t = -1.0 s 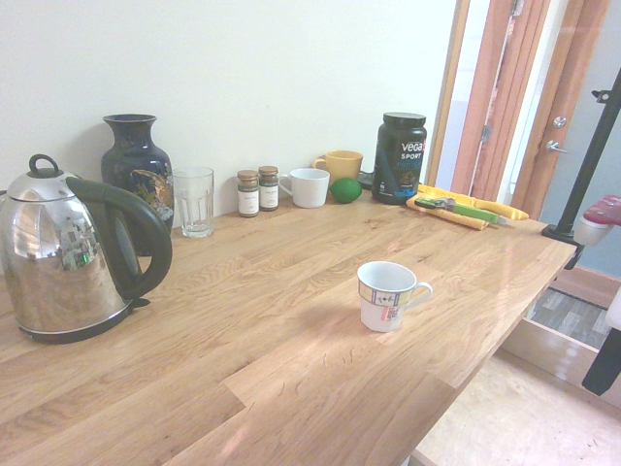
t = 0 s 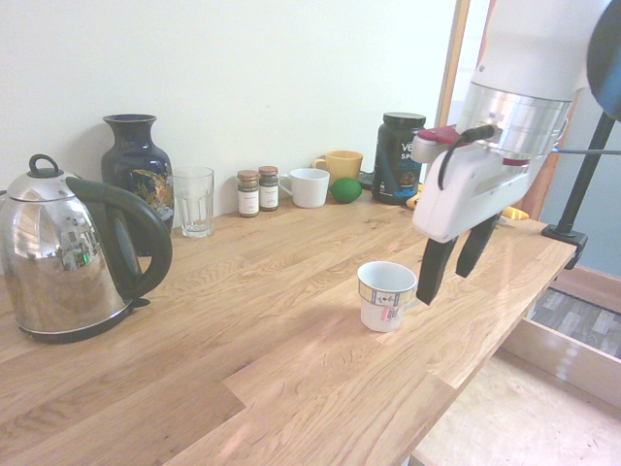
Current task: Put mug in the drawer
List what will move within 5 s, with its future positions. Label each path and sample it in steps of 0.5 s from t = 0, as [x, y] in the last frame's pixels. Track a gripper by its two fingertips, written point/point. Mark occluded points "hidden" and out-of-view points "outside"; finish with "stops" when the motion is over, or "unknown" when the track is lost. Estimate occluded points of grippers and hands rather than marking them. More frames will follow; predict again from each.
white patterned mug: [389, 296] [389, 296] [389, 296] [389, 296] [389, 296] [389, 296] [383, 297] [385, 292] [392, 261] [468, 234] [573, 255]
robot gripper: [424, 302]/[462, 276] [347, 286]/[393, 262] [336, 307]/[378, 282] [337, 324]/[379, 299] [343, 327]/[380, 303] [350, 324]/[374, 310] [358, 322]/[370, 315] [363, 314]/[371, 308] [371, 273]/[380, 267] [450, 245]/[459, 240] [561, 270]/[568, 264]

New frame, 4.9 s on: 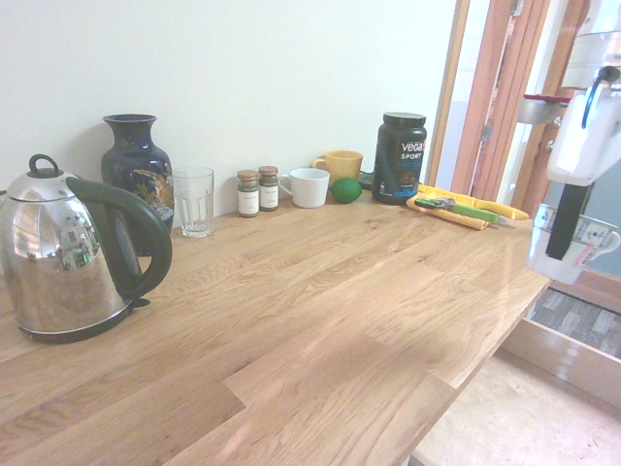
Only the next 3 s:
white patterned mug: [568, 244] [594, 303] [610, 367] [610, 410] hidden hidden hidden
robot gripper: [554, 258]/[562, 252] [587, 318]/[595, 311] [606, 383]/[613, 376] [603, 433]/[610, 426] [596, 446]/[604, 442] [589, 458]/[598, 457] [585, 464]/[594, 464]

